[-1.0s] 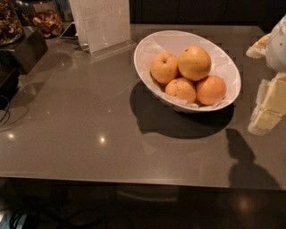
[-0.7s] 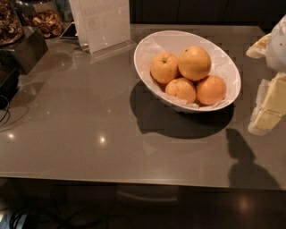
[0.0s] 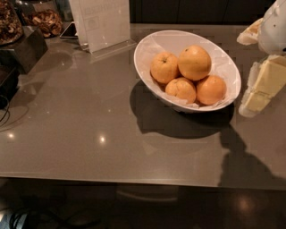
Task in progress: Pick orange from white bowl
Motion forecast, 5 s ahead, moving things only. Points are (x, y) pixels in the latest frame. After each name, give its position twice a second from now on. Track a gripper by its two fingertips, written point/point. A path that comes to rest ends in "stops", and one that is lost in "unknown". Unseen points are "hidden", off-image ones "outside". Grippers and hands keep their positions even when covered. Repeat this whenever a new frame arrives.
large orange: (194, 63) (194, 63) (194, 63) (194, 63) (194, 63) (194, 63) (194, 63) (194, 63) (194, 62) (196, 58) (200, 51)
robot gripper: (245, 113)/(239, 40) (232, 94)/(228, 28) (228, 86)/(230, 25) (216, 78)/(219, 29) (207, 77)/(211, 35) (201, 77)/(205, 40) (196, 78)/(202, 43) (191, 78)/(199, 46) (188, 76)/(197, 49) (189, 73)/(198, 47) (193, 66)/(200, 39)

